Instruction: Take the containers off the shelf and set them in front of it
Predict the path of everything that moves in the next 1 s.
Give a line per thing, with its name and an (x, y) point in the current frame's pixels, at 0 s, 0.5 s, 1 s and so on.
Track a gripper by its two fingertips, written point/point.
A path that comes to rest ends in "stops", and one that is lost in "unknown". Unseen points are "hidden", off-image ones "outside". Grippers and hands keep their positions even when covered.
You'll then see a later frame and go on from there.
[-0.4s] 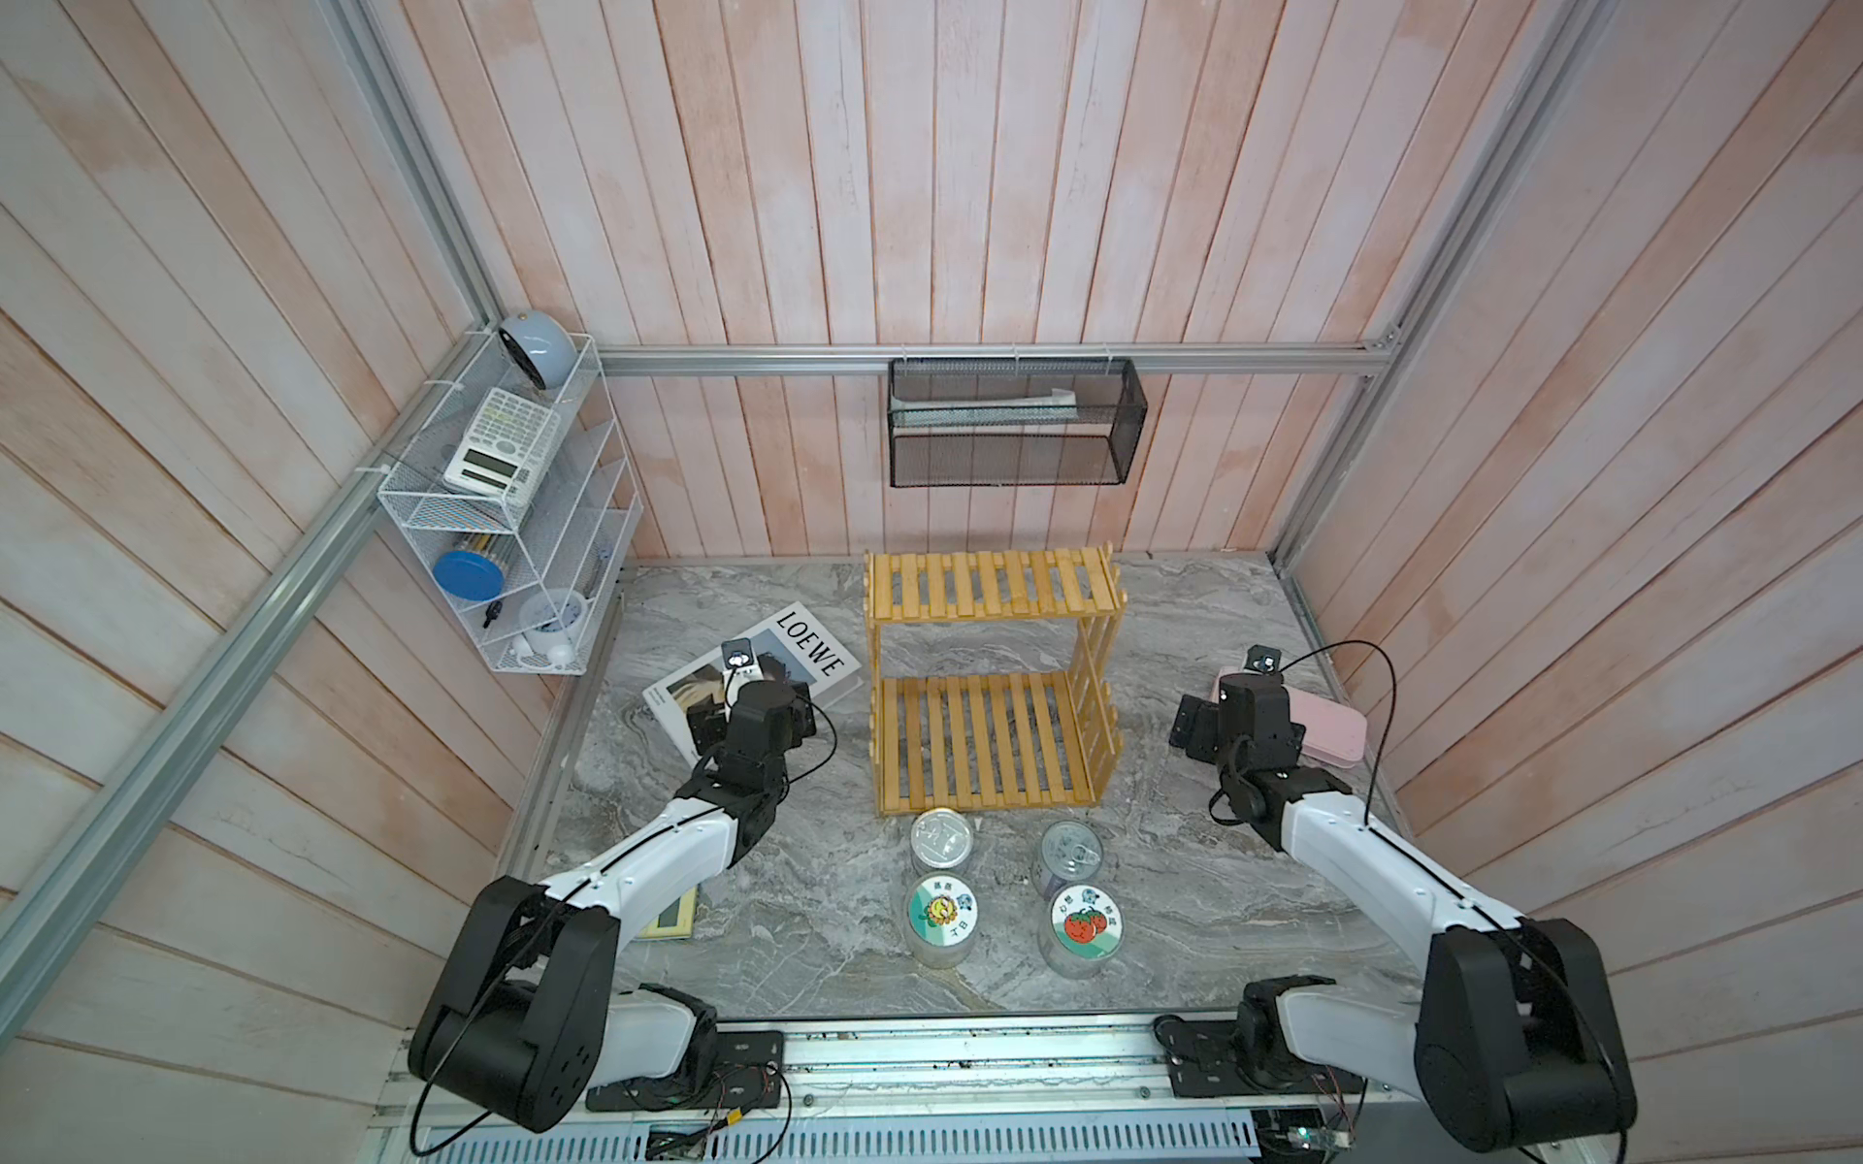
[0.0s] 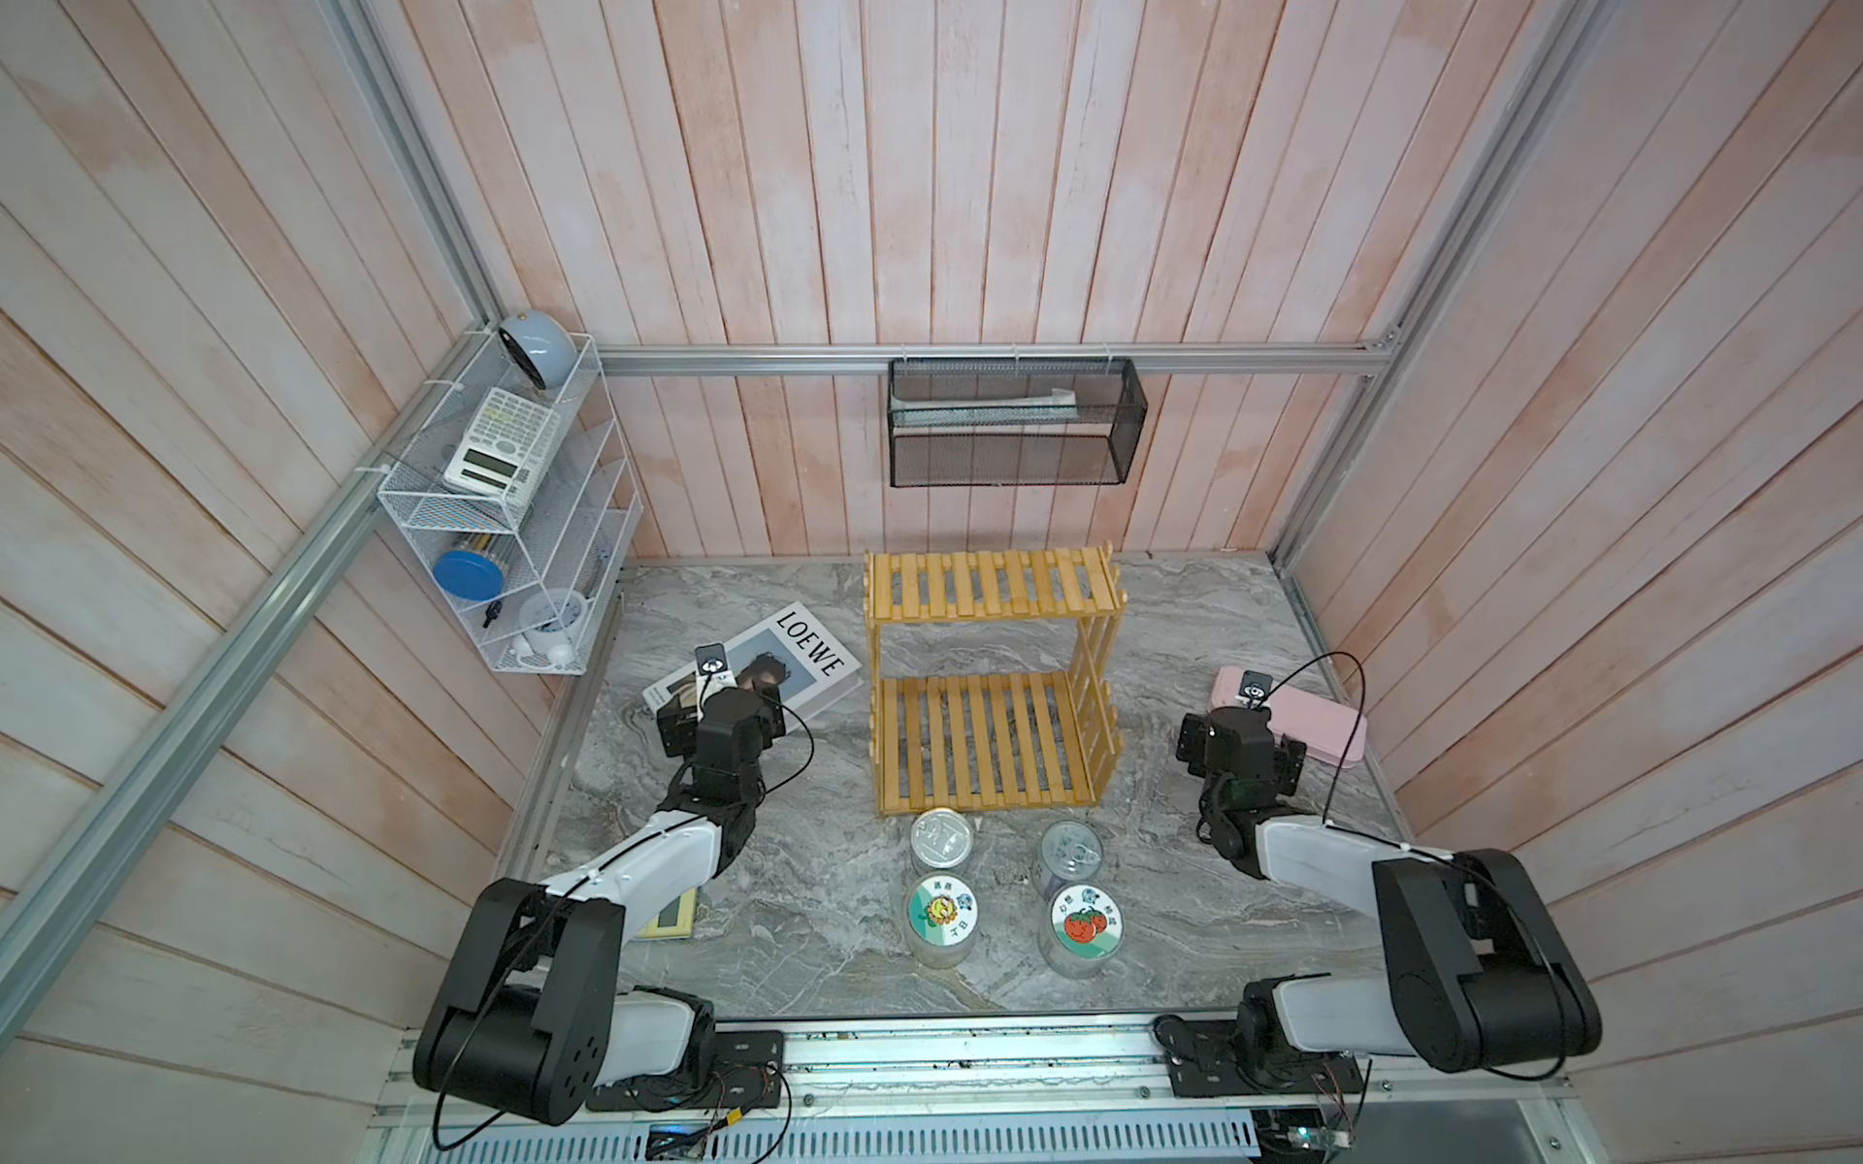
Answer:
robot's left gripper: (680, 699)/(754, 683) (644, 731)/(715, 707) (646, 723)/(717, 699)

